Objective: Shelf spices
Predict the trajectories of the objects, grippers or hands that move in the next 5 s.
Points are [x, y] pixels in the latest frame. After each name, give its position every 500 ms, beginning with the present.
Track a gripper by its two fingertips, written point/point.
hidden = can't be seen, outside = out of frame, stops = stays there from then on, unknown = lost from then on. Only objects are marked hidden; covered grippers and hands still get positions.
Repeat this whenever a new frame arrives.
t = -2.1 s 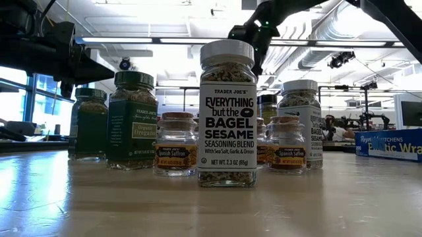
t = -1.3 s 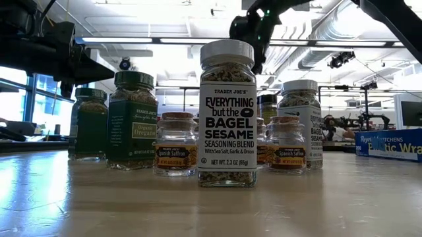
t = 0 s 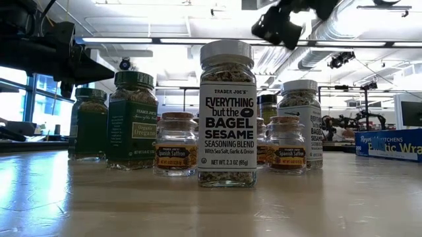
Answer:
robot's right gripper: [320, 25]/[290, 52] [300, 54]/[272, 70] [332, 90]/[285, 100] [313, 108]/[280, 111] [277, 54]/[266, 66] [233, 74]/[235, 78] [235, 95]/[235, 97] [236, 99]/[237, 100] [237, 104]/[237, 105] [239, 104]/[239, 105] [239, 100]/[242, 100]

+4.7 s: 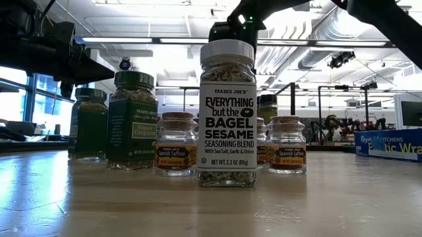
white-lidded bagel seasoning jar: [228, 114] [228, 114] [228, 114] [228, 114] [228, 114] [226, 105] [223, 84] [220, 63] [223, 67] [232, 88] [240, 109]
robot's right gripper: [238, 103]/[239, 104] [234, 91]/[238, 91] [225, 33]/[221, 47] outside [230, 25]/[223, 70] [238, 71]/[224, 97] [220, 73]/[215, 90] outside/[198, 10] [232, 81]/[231, 84] [238, 96]/[236, 98] [238, 98]/[236, 98]

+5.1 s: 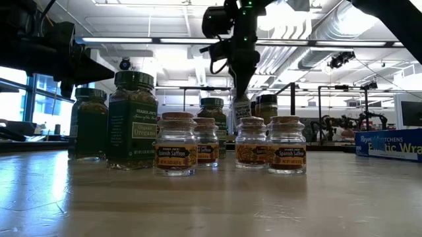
green oregano jar: [212, 128] [212, 128] [212, 128] [212, 128] [212, 128] [212, 128] [212, 128] [212, 128] [212, 128] [211, 128] [204, 117]
robot's right gripper: [239, 98]/[237, 98] [241, 99]/[239, 99] [247, 94]/[248, 94] [232, 71]/[231, 78] [230, 101]/[230, 102] [232, 104]/[233, 104] [230, 91]/[231, 91] [203, 40]/[203, 43] [205, 66]/[199, 77] [216, 108]/[203, 113] [209, 114]/[203, 117]

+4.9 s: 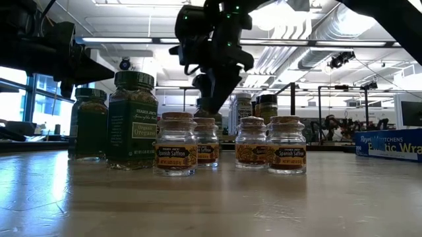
green oregano jar: [208, 127] [189, 76] [209, 102] [216, 116] [216, 117] [216, 118] [216, 118] [216, 118] [218, 118] stops
robot's right gripper: [212, 114]/[204, 117] [191, 66]/[193, 70] [210, 88]/[213, 90] [216, 110]/[218, 110] [218, 111]/[221, 111] [218, 111]/[222, 111] [213, 95]/[217, 96] [213, 98]/[215, 99] [218, 102]/[219, 102] [221, 102]/[221, 101] [215, 92]/[215, 92]

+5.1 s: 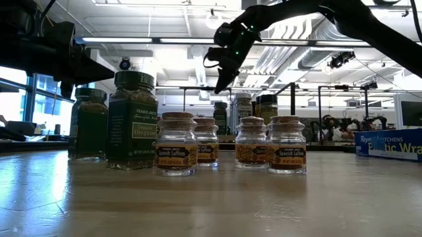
green oregano jar: [133, 121] [133, 121] [133, 121] [133, 121] [133, 121] [133, 121] [133, 121] [131, 120] [152, 72] [192, 70] [215, 104]
robot's right gripper: [215, 93]/[215, 93] [221, 102]/[221, 102] [223, 101]/[223, 101] [207, 72]/[207, 73] outside/[164, 4] [144, 18]/[133, 40] [138, 66]/[118, 82] [134, 96]/[117, 103] [141, 30]/[140, 47] [193, 60]/[197, 65] [206, 97]/[208, 98]

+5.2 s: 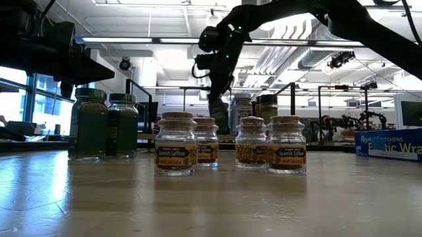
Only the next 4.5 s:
robot's right gripper: [210, 102]/[211, 103] [213, 103]/[215, 104] [215, 104]/[220, 105] [218, 98]/[224, 99] [217, 98]/[225, 100] [215, 97]/[225, 100] [216, 80]/[220, 86] [222, 98]/[223, 98] [214, 98]/[214, 98] [222, 99]/[222, 99]

